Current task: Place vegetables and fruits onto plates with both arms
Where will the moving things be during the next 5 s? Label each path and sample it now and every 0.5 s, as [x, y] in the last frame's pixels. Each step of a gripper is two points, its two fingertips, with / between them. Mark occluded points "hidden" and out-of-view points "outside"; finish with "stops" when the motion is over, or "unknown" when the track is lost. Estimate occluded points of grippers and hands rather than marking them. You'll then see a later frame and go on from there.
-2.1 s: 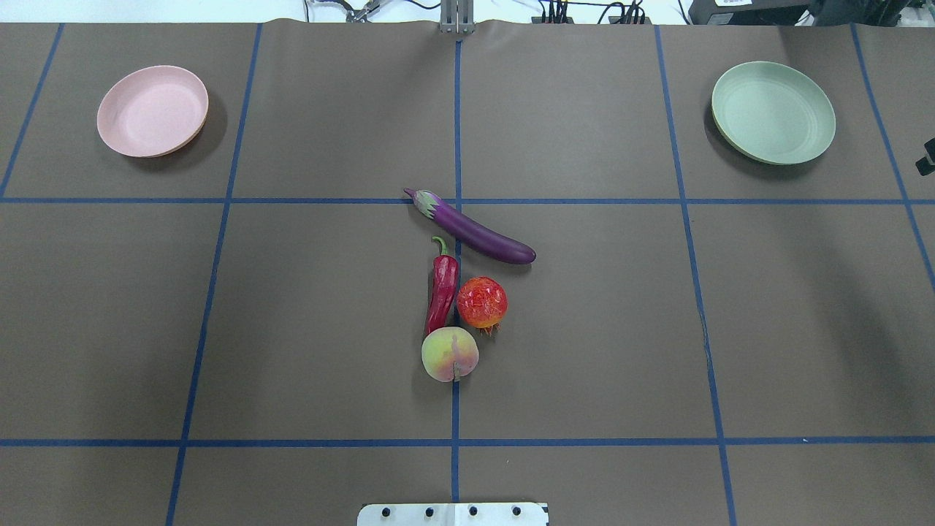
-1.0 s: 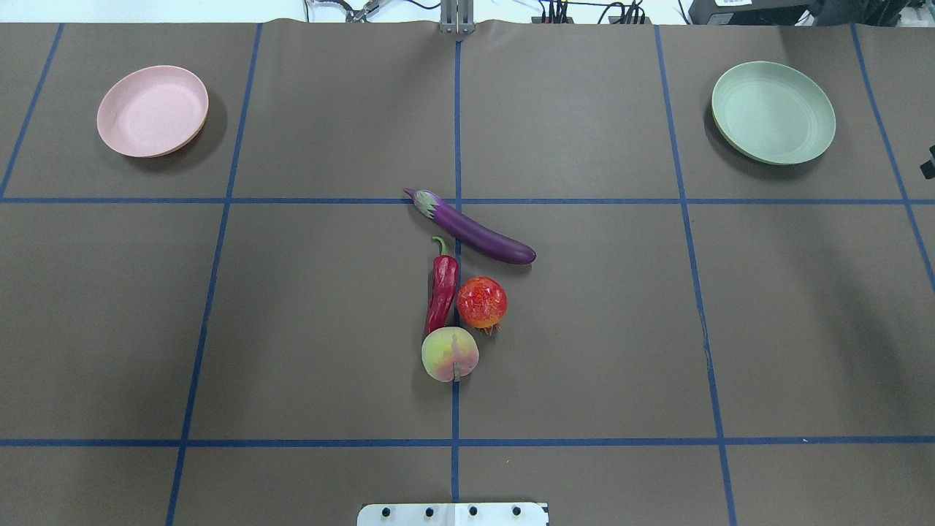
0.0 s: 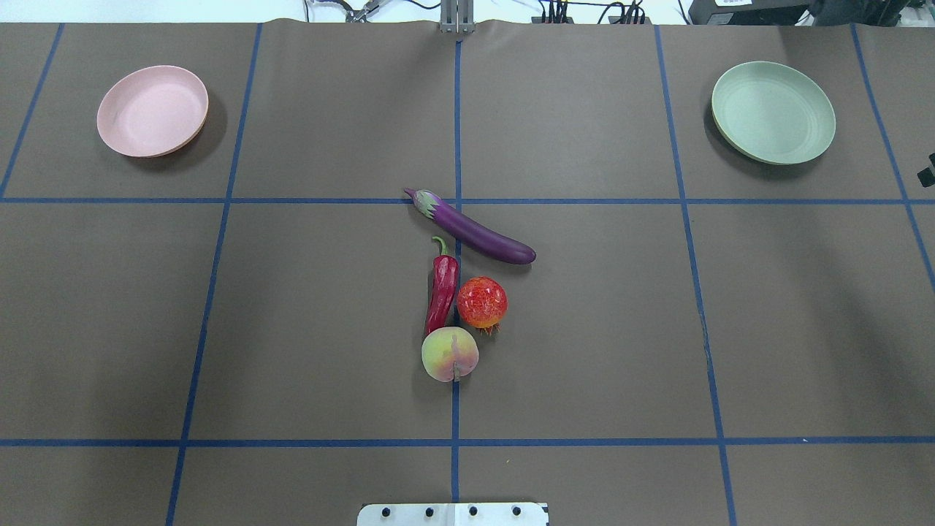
purple eggplant: [472, 231] [472, 231] [472, 231] [472, 231] [472, 231] [472, 231] [472, 231] [472, 231] [473, 228] [474, 225] [442, 183]
robot's left gripper: outside outside outside [88, 241]/[150, 225] [269, 242]/[326, 216] [375, 235]/[424, 207] [418, 225]/[457, 192] [428, 226]/[465, 193] [430, 233]/[463, 203] [437, 224]/[459, 205] [433, 171]/[447, 158]
robot's right gripper: [922, 183]/outside [914, 201]/outside [884, 208]/[933, 203] [826, 215]/[873, 212] [722, 236]/[770, 239] [668, 241]/[718, 247] [661, 242]/[712, 249] [659, 243]/[711, 250] [657, 245]/[709, 253] [657, 245]/[708, 253] [648, 245]/[699, 253]

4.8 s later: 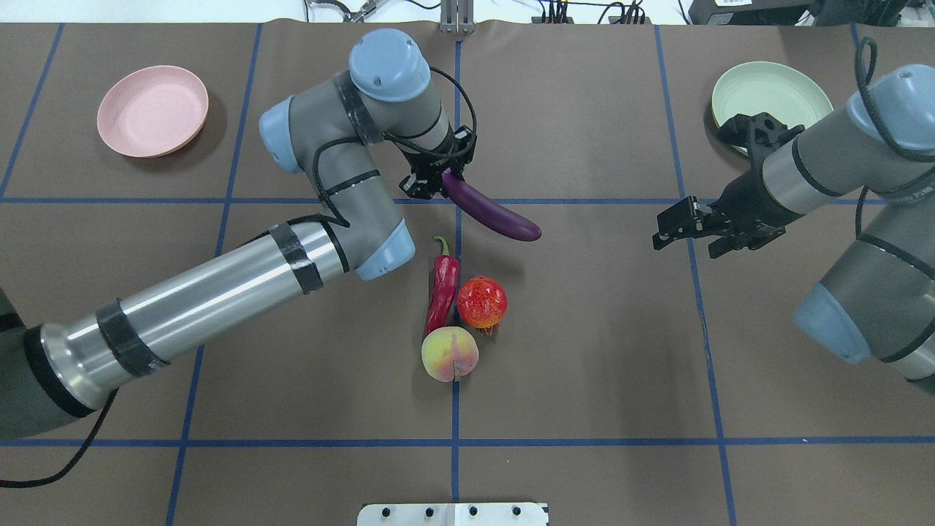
purple eggplant: [476, 205] [376, 142] [203, 131] [152, 107] [130, 93] [124, 98] [122, 102] stops
robot's left gripper: [444, 194]/[458, 181] [352, 133]/[368, 120] [186, 114]/[203, 105] [115, 97]/[132, 88] [103, 80]/[118, 69] [99, 82]/[129, 61] [87, 68]/[128, 37] [93, 59]/[134, 27] stops
robot's right gripper: [655, 246]/[706, 253] [616, 243]/[668, 254] [567, 251]/[620, 267] [554, 261]/[608, 277] [554, 264]/[608, 280] [547, 271]/[600, 287] [515, 291]/[569, 308] [481, 306]/[535, 321] [461, 301]/[514, 314] [457, 299]/[510, 308] [450, 296]/[502, 305]

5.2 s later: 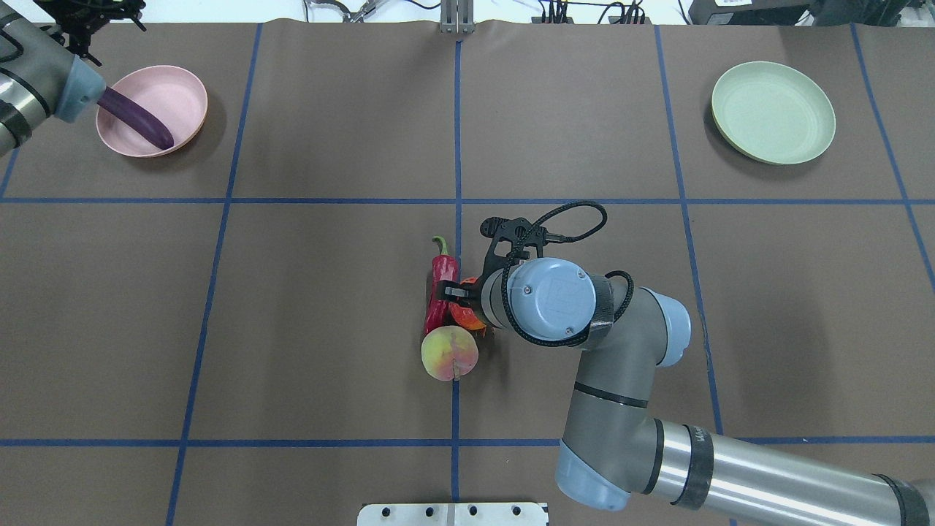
red chili pepper: [441, 289] [441, 289] [441, 289] [441, 289] [441, 289] [441, 289] [441, 289] [442, 289] [443, 279] [402, 211] [294, 143]
red pomegranate: [475, 304] [479, 283] [568, 177] [669, 111] [754, 79] [779, 92] [783, 106] [783, 125] [767, 136] stops
robot's left gripper: [100, 59]/[141, 28] [155, 58]/[198, 25] [300, 144]/[345, 113] [388, 223]/[441, 206] [396, 247]/[449, 251] [414, 261]/[467, 267] [422, 268]/[472, 274] [432, 275]/[463, 278] [440, 268]/[461, 269] [400, 204]/[421, 204] [288, 134]/[309, 132]
robot's right gripper: [450, 296]/[500, 304] [459, 272]/[505, 282] [542, 166]/[587, 181] [649, 99]/[694, 107] [734, 70]/[781, 74] [756, 89]/[802, 92] [761, 101]/[806, 105] [761, 107]/[814, 110] [754, 97]/[808, 100] [732, 91]/[785, 96] [671, 100]/[721, 116]

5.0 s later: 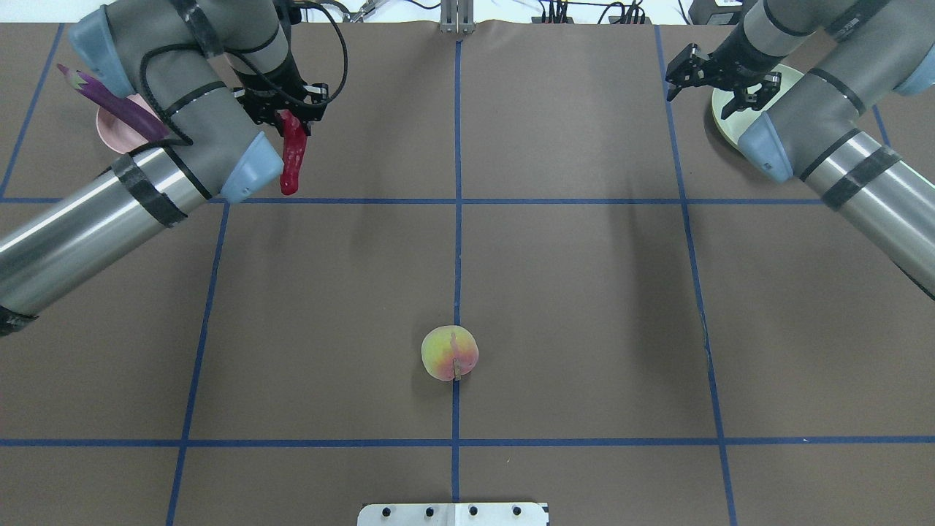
red chili pepper: [294, 143] [198, 91] [164, 79] [153, 90] stops
yellow-pink peach: [450, 354] [450, 354] [450, 354] [450, 354] [450, 354] [450, 354] [450, 354] [450, 354] [447, 354] [448, 340] [451, 321]
robot's left gripper: [288, 134]/[309, 132] [174, 82]/[194, 74] [142, 72]/[156, 58] [125, 73]/[143, 53] [123, 60]/[158, 24] [119, 66]/[154, 29] stops
robot's right gripper: [671, 100]/[721, 116] [609, 142]/[658, 166] [585, 165]/[635, 191] [548, 204]/[598, 232] [476, 287]/[526, 315] [436, 324]/[487, 353] [429, 339]/[479, 367] [430, 344]/[480, 371] [427, 345]/[475, 372] [420, 345]/[461, 370] [431, 311]/[473, 338]

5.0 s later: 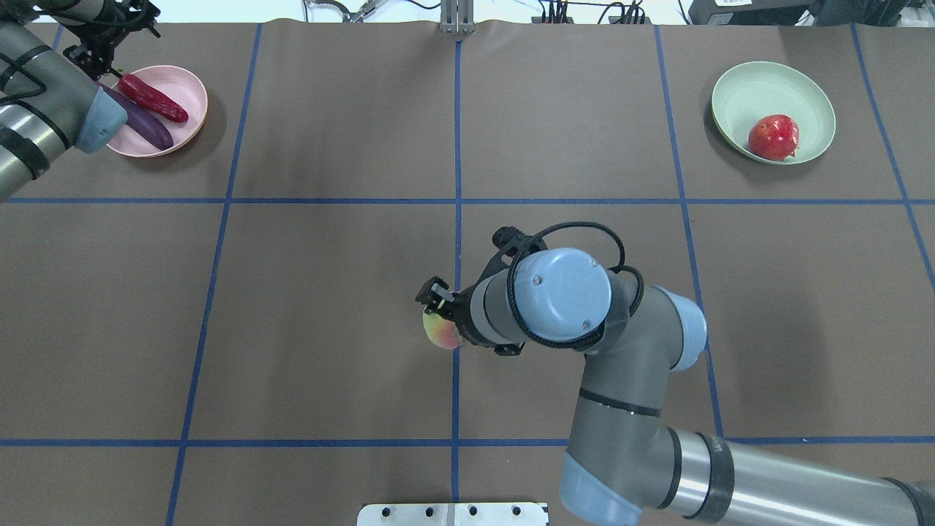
yellow-pink peach: [451, 321] [542, 208] [668, 131] [753, 96] [799, 87] [804, 92] [798, 91] [792, 81] [795, 87] stops
robot's left gripper: [119, 71]/[155, 35] [135, 72]/[173, 34] [95, 120]/[145, 89] [16, 149]/[76, 138] outside/[22, 129] outside/[3, 142] outside outside outside outside outside
robot's right gripper: [431, 311]/[473, 338] [519, 200]/[562, 224] [653, 114]/[699, 128] [754, 96]/[800, 102] [781, 86]/[826, 92] [787, 93]/[832, 98] [794, 86]/[847, 94] [831, 110]/[889, 123] [884, 170]/outside outside outside

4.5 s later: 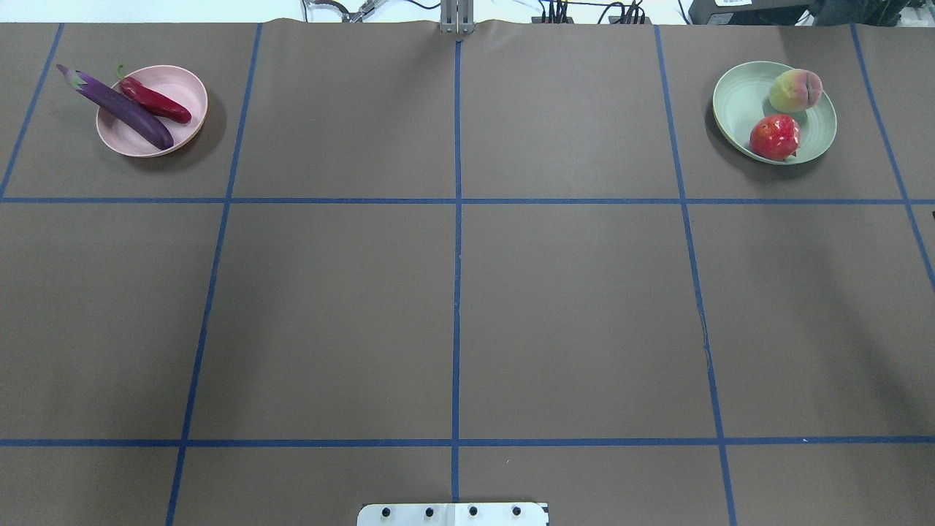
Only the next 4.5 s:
robot's right gripper: outside outside outside outside [931, 197]/outside [930, 198]/outside [930, 208]/outside outside outside outside

